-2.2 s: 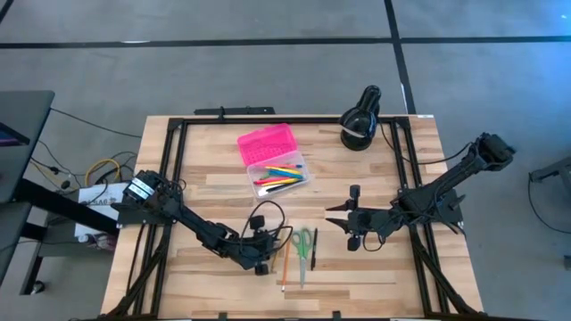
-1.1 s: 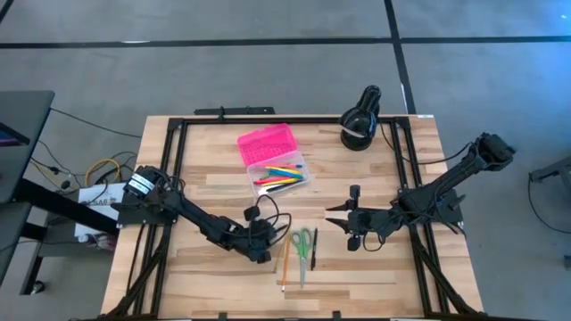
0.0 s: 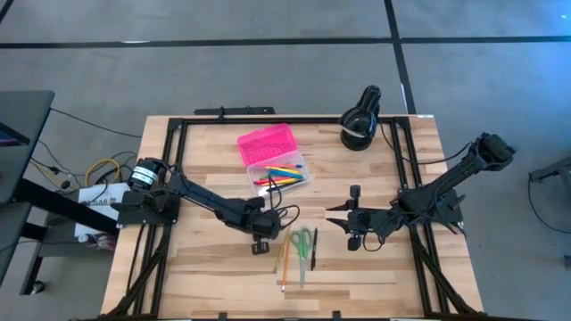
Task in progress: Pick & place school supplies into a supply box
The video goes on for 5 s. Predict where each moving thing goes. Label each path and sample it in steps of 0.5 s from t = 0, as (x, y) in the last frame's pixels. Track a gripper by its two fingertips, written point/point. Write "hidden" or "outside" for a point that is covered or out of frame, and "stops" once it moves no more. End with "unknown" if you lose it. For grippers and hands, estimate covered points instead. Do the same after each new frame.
robot's left gripper: (262, 226)/(262, 228) (260, 218)/(260, 219) (267, 195)/(267, 196) (276, 169)/(276, 170) (277, 163)/(278, 167) (275, 162)/(278, 172) (276, 192)/(276, 203) (267, 212)/(268, 223) (265, 219)/(266, 231) stops
robot's right gripper: (327, 218)/(327, 210) (327, 218)/(327, 210) (327, 218)/(327, 210) (327, 218)/(328, 210) (328, 218)/(328, 210) (328, 218)/(328, 210) (331, 217)/(332, 210) (320, 238)/(319, 230) (314, 248)/(312, 242) (316, 247)/(313, 240) (318, 244)/(315, 238)

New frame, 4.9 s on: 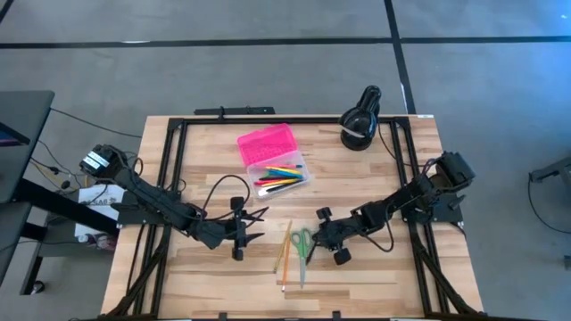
robot's right gripper: (317, 244)/(314, 238) (322, 246)/(320, 240) (331, 253)/(329, 247) (324, 252)/(322, 246) (321, 255)/(319, 249) (323, 253)/(322, 248) (324, 250)/(324, 249) (330, 247)/(330, 247) (336, 241)/(336, 240) (334, 238)/(334, 237) (327, 230)/(326, 230)

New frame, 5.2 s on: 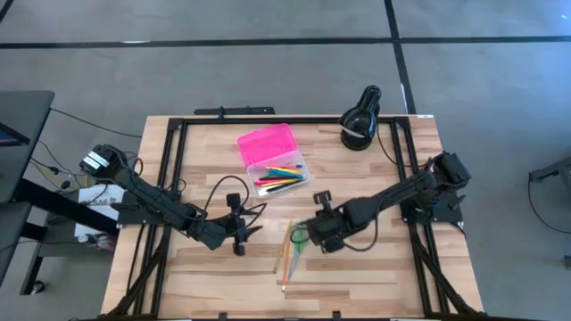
black pen: hidden (293, 192) (285, 173) stops
robot's left gripper: (262, 214)/(263, 225) (252, 202)/(256, 212) (247, 203)/(251, 213) (246, 203)/(251, 213) (248, 206)/(252, 216) (264, 227)/(264, 239) (285, 235)/(284, 246) (290, 240)/(289, 251) stops
robot's right gripper: (317, 220)/(317, 219) (288, 187)/(288, 186) (282, 173)/(282, 172) (283, 170)/(283, 166) (283, 179)/(284, 172) (304, 204)/(304, 197) (322, 210)/(322, 203) (328, 215)/(328, 208) stops

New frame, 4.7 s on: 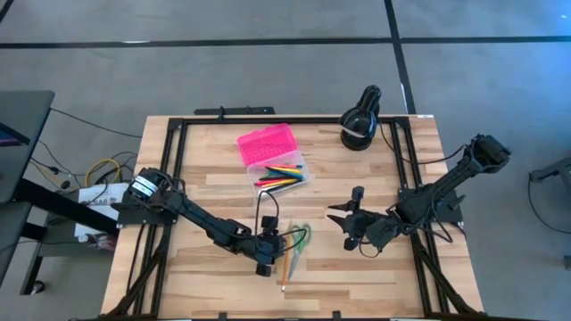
yellow pencil: (283, 247) hidden hidden hidden hidden (253, 229) hidden hidden hidden hidden hidden
robot's left gripper: (286, 242)/(285, 253) (288, 240)/(287, 251) (286, 232)/(286, 242) (259, 221)/(263, 230) (252, 221)/(257, 230) (251, 222)/(255, 231) (249, 225)/(251, 234) (243, 231)/(243, 236) (244, 232)/(244, 233) (247, 232)/(247, 233) (250, 232)/(250, 232)

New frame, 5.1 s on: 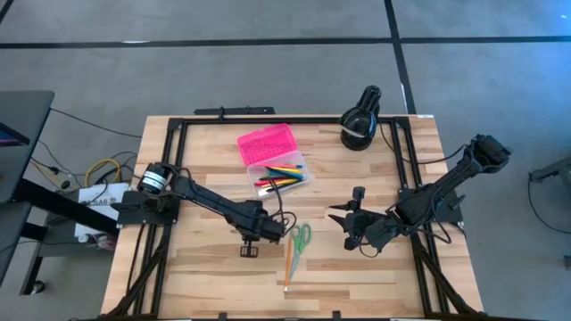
robot's left gripper: (254, 232)/(253, 233) (259, 232)/(259, 233) (273, 199)/(273, 200) (282, 170)/(282, 171) (273, 170)/(273, 170) (272, 165)/(273, 170) (271, 165)/(271, 174) (284, 202)/(282, 213) (273, 229)/(271, 238) (264, 229)/(263, 240) (253, 234)/(254, 244)
robot's right gripper: (329, 215)/(330, 207) (329, 215)/(330, 207) (329, 215)/(330, 207) (329, 214)/(330, 207) (330, 214)/(331, 207) (330, 214)/(331, 207) (330, 214)/(331, 207) (325, 226)/(325, 219) (309, 243)/(307, 236) (297, 237)/(295, 230) (295, 230)/(293, 223)

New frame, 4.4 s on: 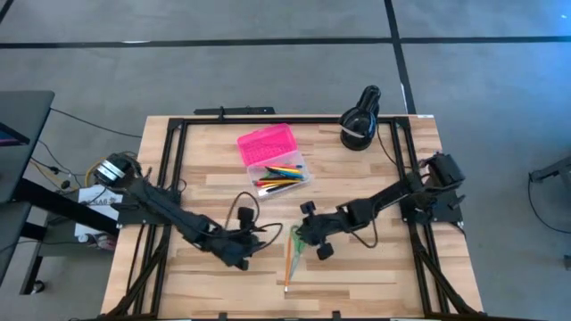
orange pencil: (288, 262) (288, 262) (288, 262) (288, 262) (249, 256) (227, 252) hidden hidden hidden hidden hidden
green-handled scissors: (297, 249) (297, 248) (297, 246) (297, 245) (297, 240) (302, 235) stops
robot's left gripper: (268, 230)/(267, 241) (254, 234)/(254, 245) (253, 233)/(254, 244) (253, 234)/(254, 244) (253, 233)/(253, 244) (241, 228)/(244, 238) (223, 232)/(228, 239) (219, 236)/(220, 246) (209, 252)/(209, 263) (207, 255)/(206, 265) (209, 250)/(210, 259)
robot's right gripper: (299, 239)/(297, 232) (295, 231)/(293, 225) (297, 233)/(295, 227) (299, 236)/(296, 230) (305, 231)/(304, 225) stops

